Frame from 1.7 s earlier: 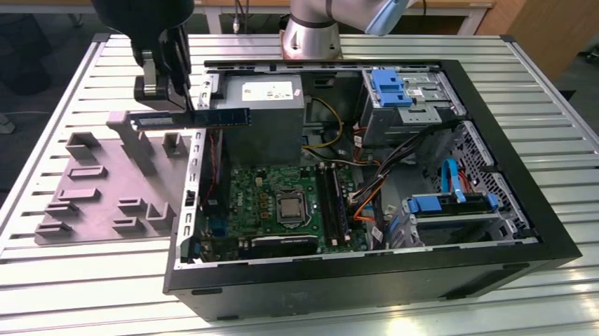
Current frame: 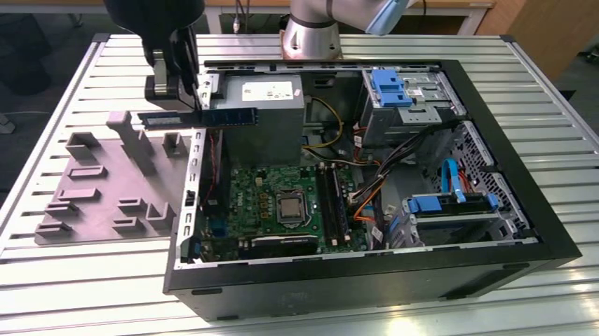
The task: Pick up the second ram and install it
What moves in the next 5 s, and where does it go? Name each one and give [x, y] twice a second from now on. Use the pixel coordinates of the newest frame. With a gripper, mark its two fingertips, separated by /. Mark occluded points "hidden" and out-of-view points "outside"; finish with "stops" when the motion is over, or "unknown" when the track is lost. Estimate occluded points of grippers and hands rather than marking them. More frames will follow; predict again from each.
blue RAM stick: [198, 119] [201, 119] [203, 119] [205, 119] [207, 119] [212, 119] [216, 119] [221, 118] [224, 118] [228, 118] [233, 118]
gripper: [194, 122]/[194, 124] [196, 122]/[196, 124] [198, 122]/[198, 124] [200, 122]/[200, 124] [203, 122]/[203, 124] [207, 121]/[206, 124] [212, 121]/[212, 124] [216, 121]/[216, 123] [220, 121]/[220, 123] [225, 121]/[224, 123] [229, 121]/[228, 123]

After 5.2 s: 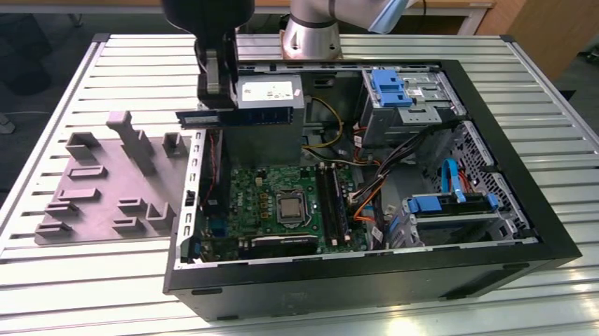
blue RAM stick: [235, 118] [239, 118] [243, 117] [247, 117] [250, 117] [253, 117] [255, 117] [258, 117] [261, 117] [264, 117] [267, 117]
gripper: [230, 121]/[230, 123] [234, 121]/[234, 123] [238, 120]/[238, 123] [242, 120]/[242, 123] [245, 120]/[245, 122] [249, 120]/[249, 122] [252, 120]/[252, 122] [255, 120]/[255, 122] [258, 120]/[258, 122] stops

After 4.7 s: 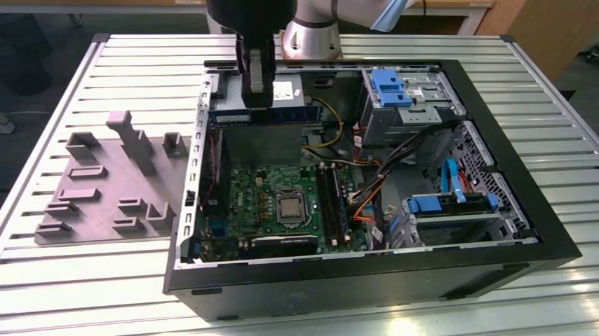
blue RAM stick: [265, 117] [268, 117] [270, 117] [273, 117] [278, 117] [283, 117] [285, 116] [287, 116] [289, 116] [292, 116] [296, 116]
gripper: [260, 120]/[260, 122] [261, 120]/[261, 122] [261, 120]/[261, 122] [269, 119]/[269, 122] [275, 119]/[275, 121] [277, 119]/[277, 121] [279, 119]/[279, 121] [281, 119]/[281, 121] [284, 119]/[284, 121] [286, 119]/[286, 121] [288, 119]/[289, 121]

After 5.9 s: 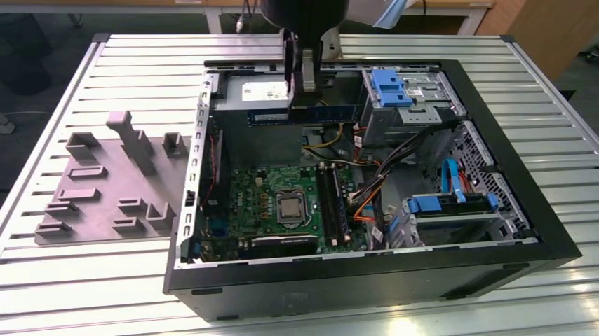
blue RAM stick: [302, 116] [308, 116] [313, 116] [318, 115] [324, 115] [329, 115] [332, 115] [333, 115] stops
gripper: [296, 118]/[297, 121] [302, 118]/[302, 120] [307, 118]/[308, 120] [313, 118]/[313, 120] [318, 118]/[319, 120] [323, 117]/[324, 120] [328, 117]/[328, 119] stops

